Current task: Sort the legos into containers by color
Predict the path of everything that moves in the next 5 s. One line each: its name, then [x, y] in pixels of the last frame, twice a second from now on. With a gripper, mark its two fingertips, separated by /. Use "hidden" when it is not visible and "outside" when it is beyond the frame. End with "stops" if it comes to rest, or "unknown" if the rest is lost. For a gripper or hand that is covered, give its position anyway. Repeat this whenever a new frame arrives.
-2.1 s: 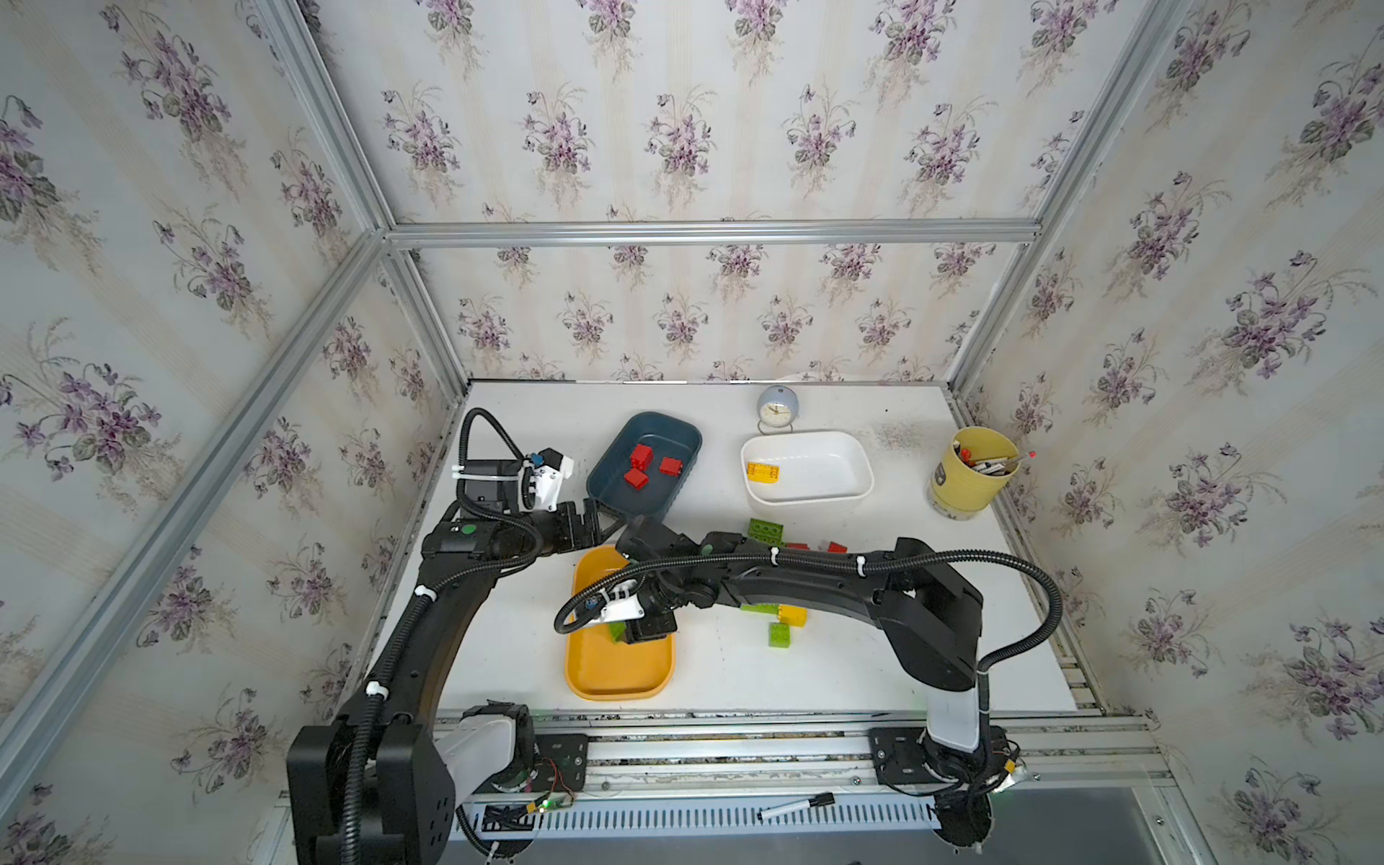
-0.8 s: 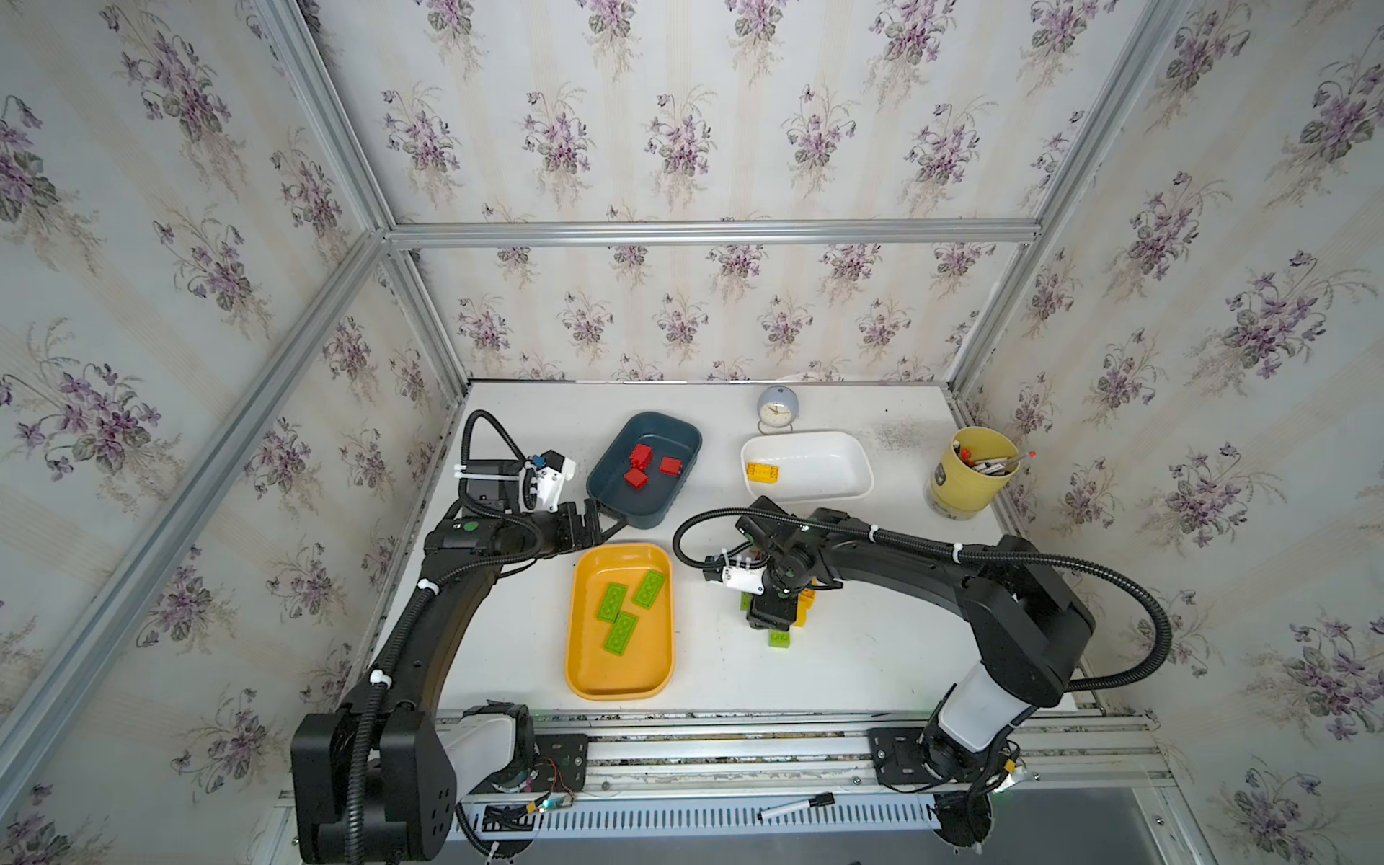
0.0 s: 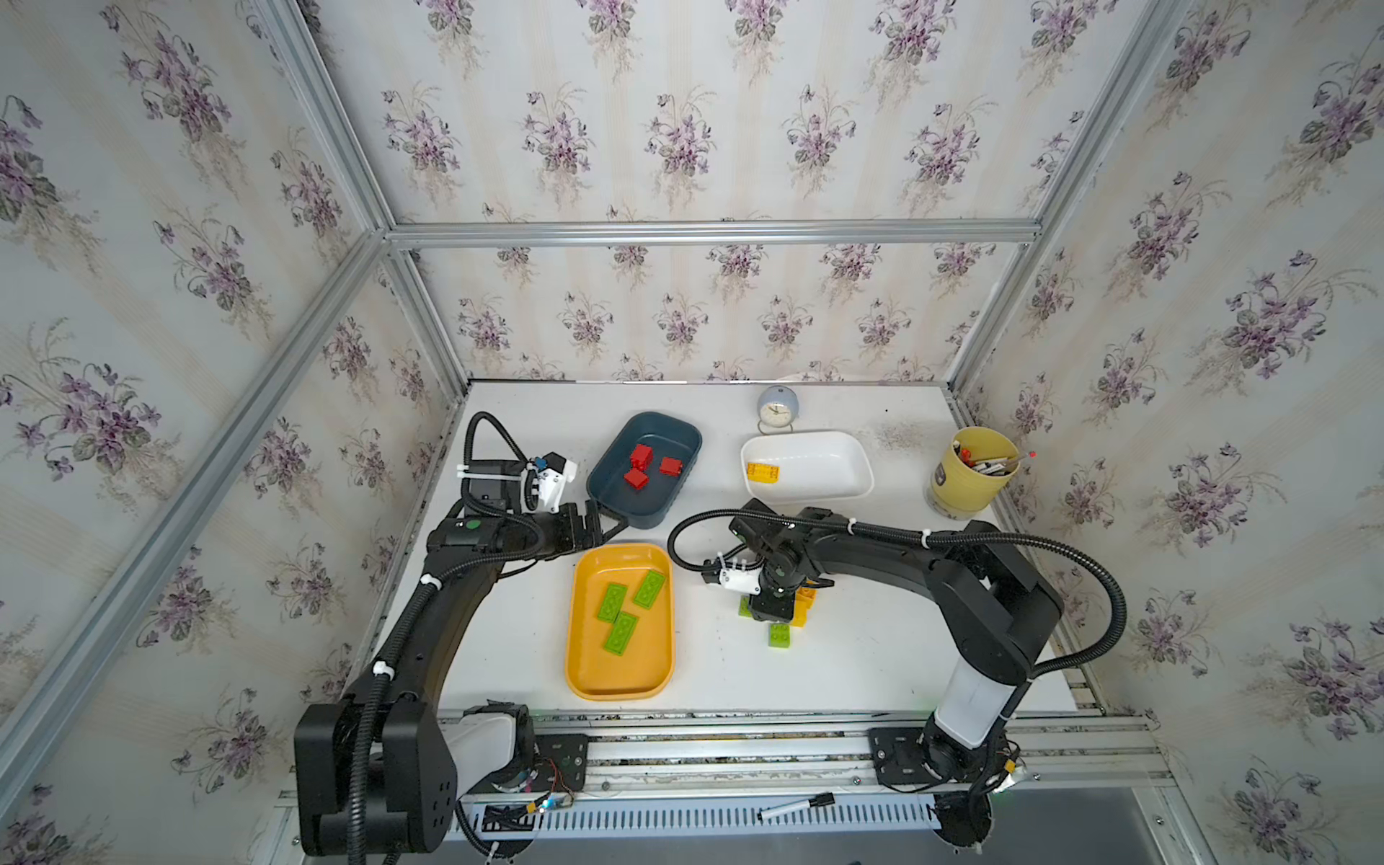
long green lego brick: [757, 608] [724, 590] [651, 613] [642, 642] stops
robot's right gripper: [758, 618]/[760, 602] [726, 601]/[728, 585] [645, 629]/[645, 610] [653, 626]/[654, 587] [743, 591]/[759, 559] [730, 567]/[763, 560] [723, 568]/[754, 570] [737, 572]/[767, 574] [731, 577]/[757, 579] [742, 573]/[757, 573] [672, 490]/[688, 488]

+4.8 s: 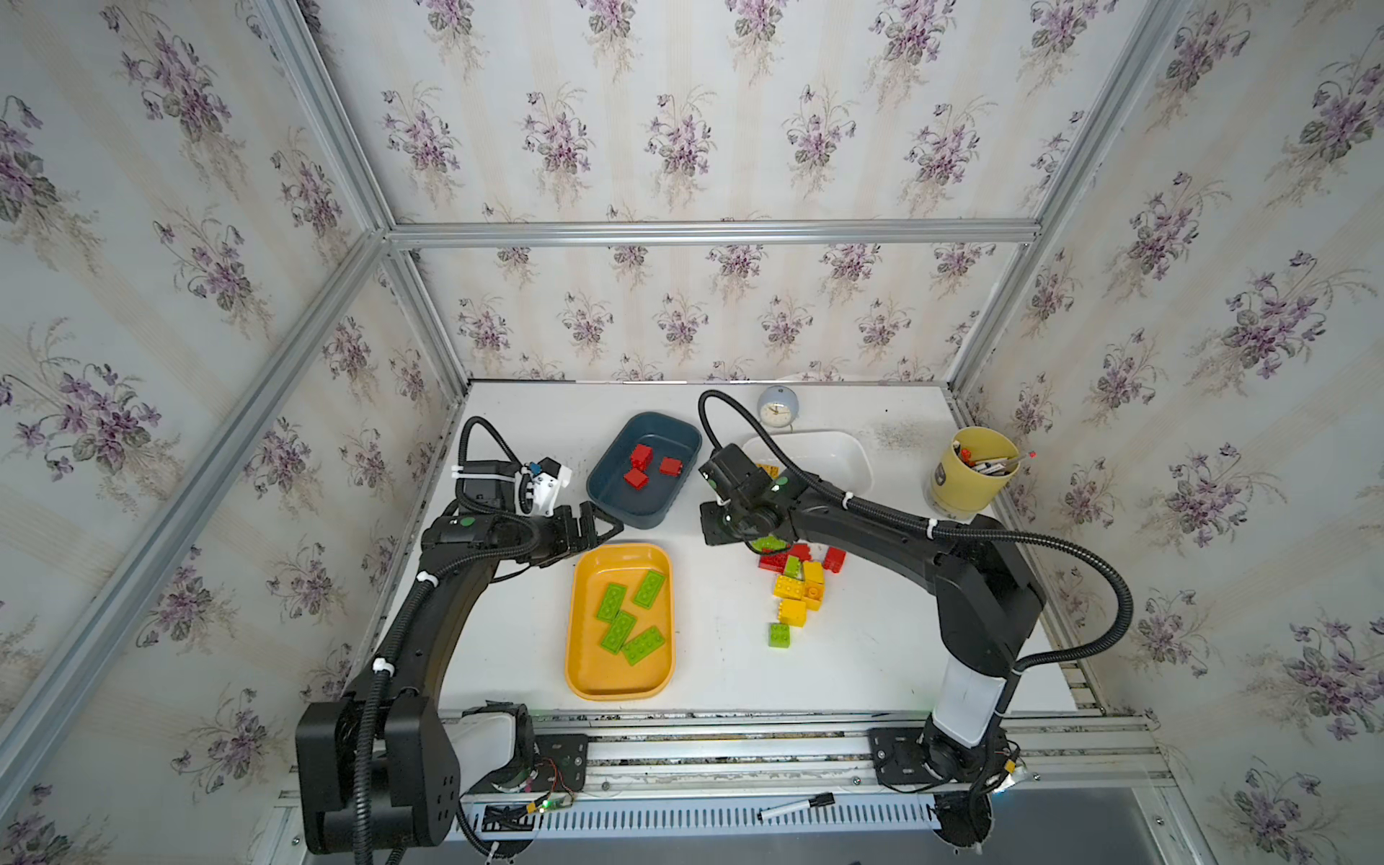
red lego brick: [772, 560] [772, 560] [772, 560] hidden hidden hidden [772, 564] [763, 560] [703, 500] [682, 478] [661, 456]
robot's right gripper: [706, 528]/[723, 526] [640, 467]/[655, 465] [651, 464]/[683, 458] [735, 537]/[764, 517] [756, 571]/[768, 543] [765, 574]/[773, 550] [770, 577]/[777, 560] [765, 568]/[770, 554] [701, 507]/[708, 494] [661, 452]/[671, 441] [667, 462]/[690, 440]

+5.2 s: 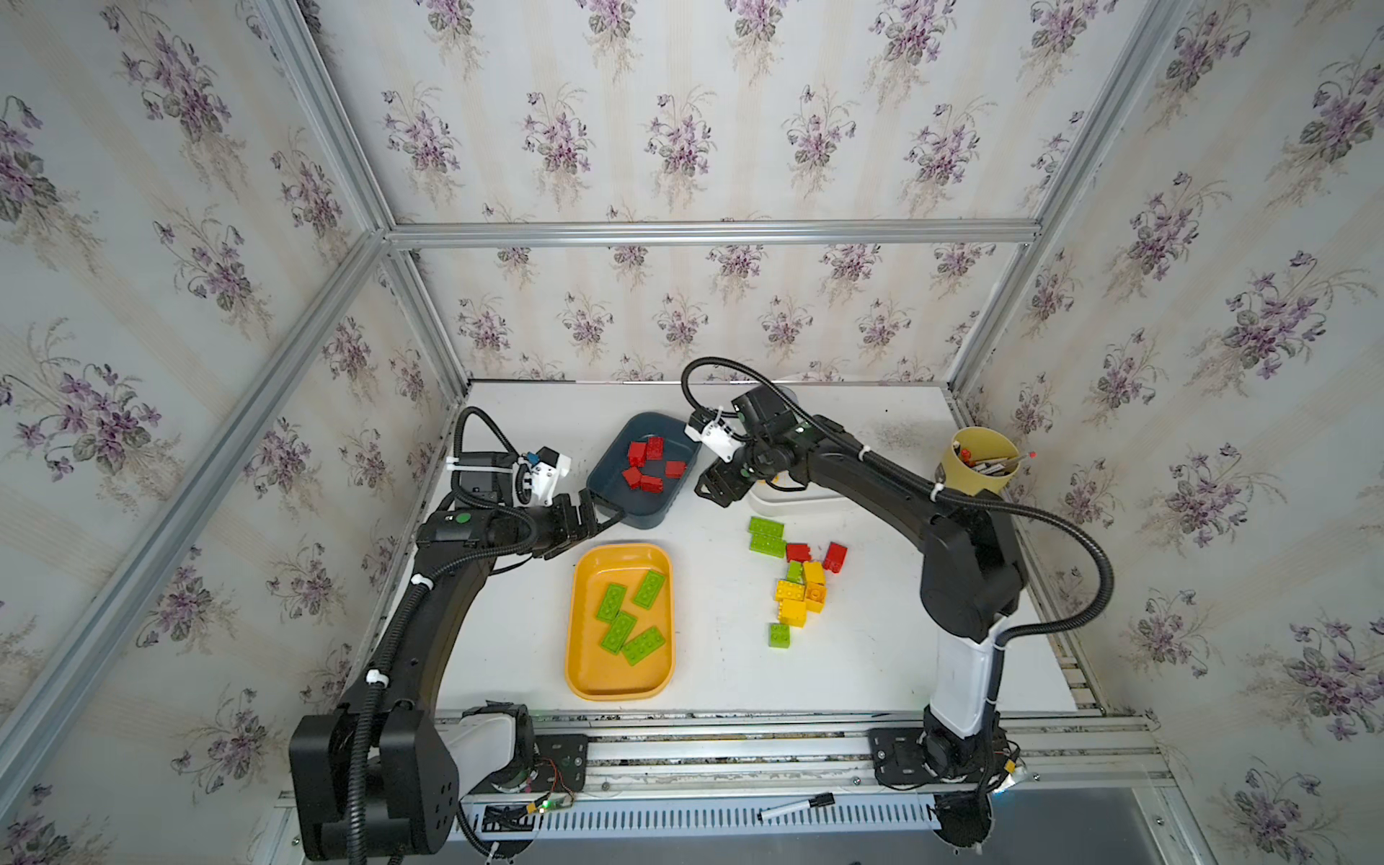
long green lego brick: [768, 543] [768, 543] [768, 543] [763, 544] hidden [748, 543] [681, 569] [649, 610] stops
robot's right gripper: [697, 492]/[719, 468] [763, 556]/[785, 530] [770, 563]/[790, 539] [760, 569]/[776, 548] [747, 564]/[758, 547] [744, 559]/[752, 546] [677, 581]/[683, 566] [635, 615]/[645, 589] [684, 569]/[703, 541] [747, 551]/[777, 529] [741, 540]/[771, 523]

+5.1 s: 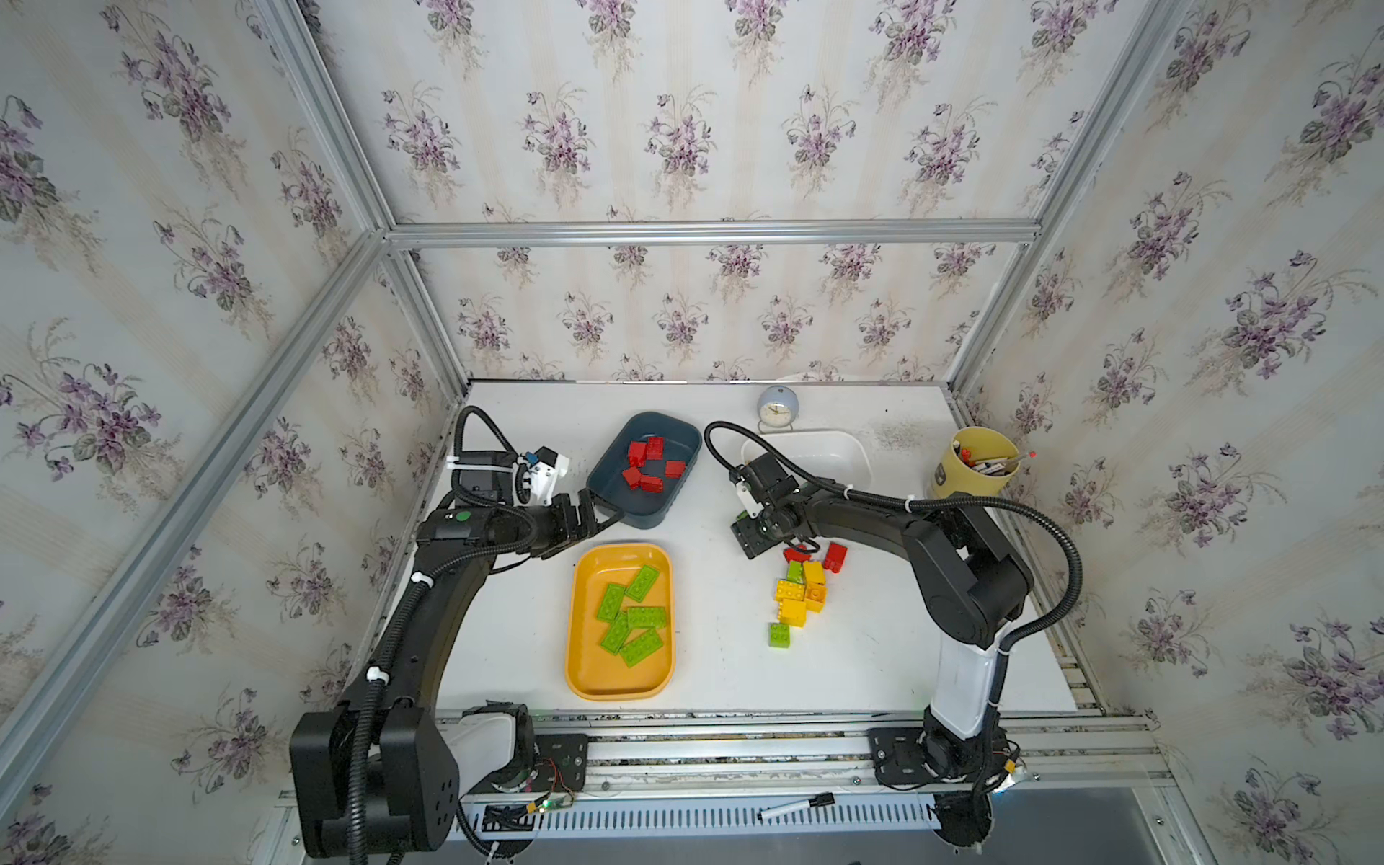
long green lego brick: [752, 523] hidden hidden [692, 551] [626, 607] [601, 659] stops
robot's right gripper: [741, 541]/[771, 524] [733, 534]/[753, 523] [730, 534]/[744, 525] [686, 564]/[696, 550] [604, 629]/[609, 610] [605, 649]/[614, 610] [711, 574]/[737, 555] [767, 543]/[803, 549] [773, 531]/[804, 543] [775, 542]/[805, 556] [782, 555]/[813, 572]

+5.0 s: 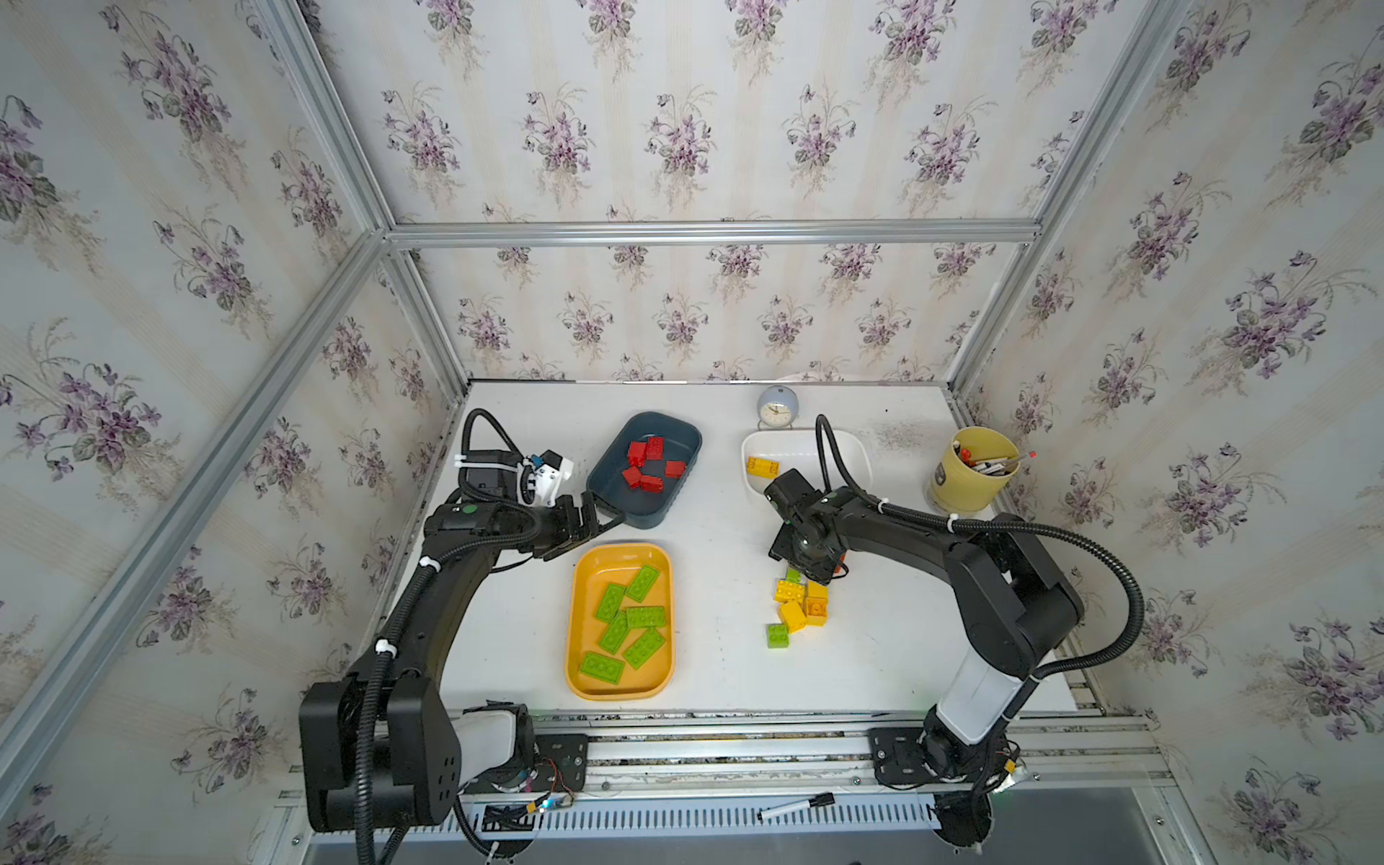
robot's right gripper: [782, 555]/[813, 572] [776, 544]/[806, 560] [781, 543]/[802, 550] [778, 528]/[796, 532] [669, 473]/[685, 474] [634, 452]/[663, 449] [691, 485]/[727, 481] [758, 553]/[798, 554] [779, 572]/[807, 575] [784, 571]/[797, 573] [690, 558]/[702, 554]

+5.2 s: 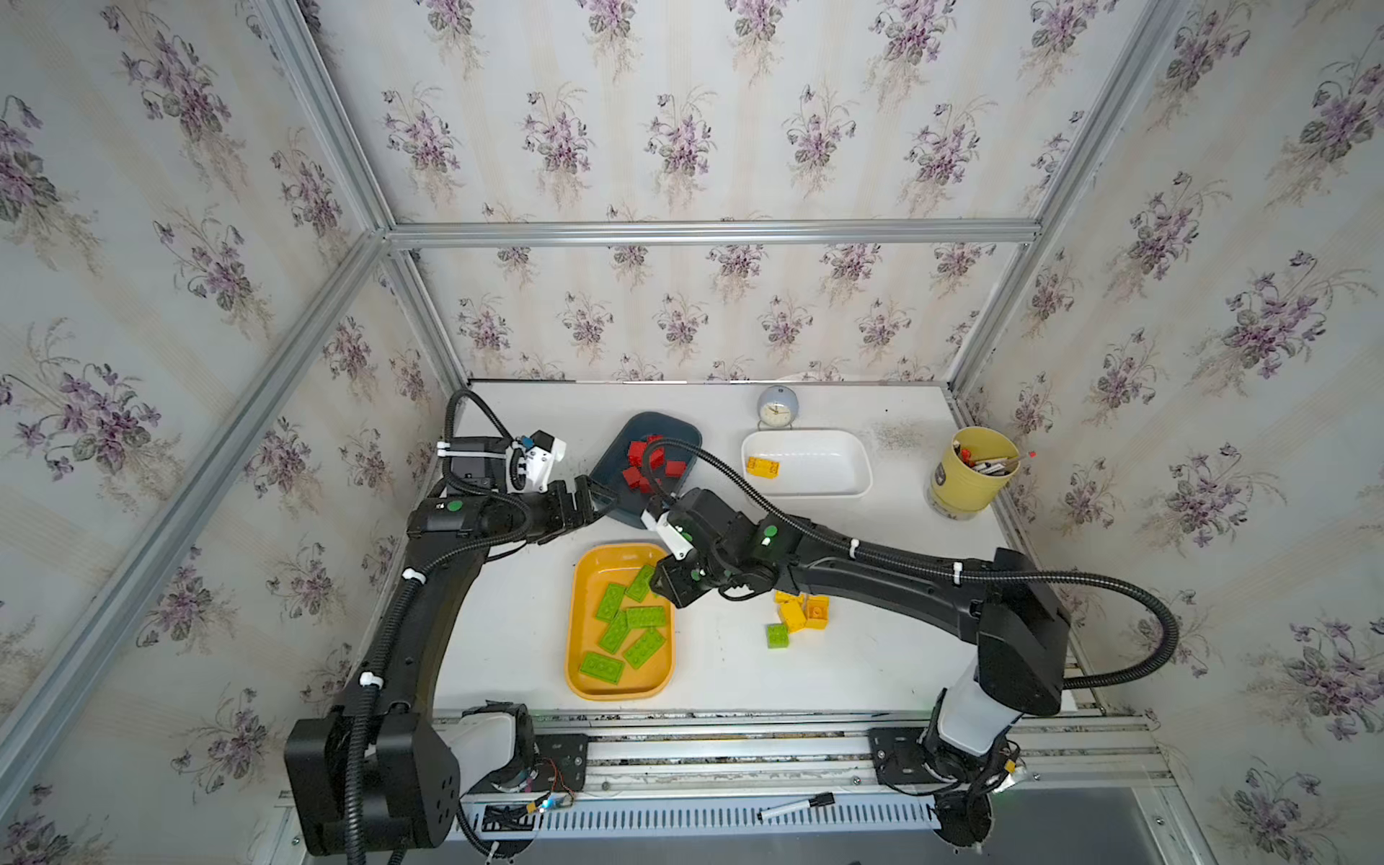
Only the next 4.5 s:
yellow lego brick: [789, 590] hidden [789, 590] [789, 590] [789, 590] hidden hidden hidden hidden [802, 474]
robot's right gripper: [652, 586]/[663, 580] [603, 631]/[619, 616] [658, 595]/[687, 573] [775, 591]/[800, 559] [777, 589]/[791, 560] [778, 599]/[790, 573] [792, 601]/[798, 586] [790, 519]/[800, 507] [793, 471]/[804, 461] [782, 465]/[807, 447]

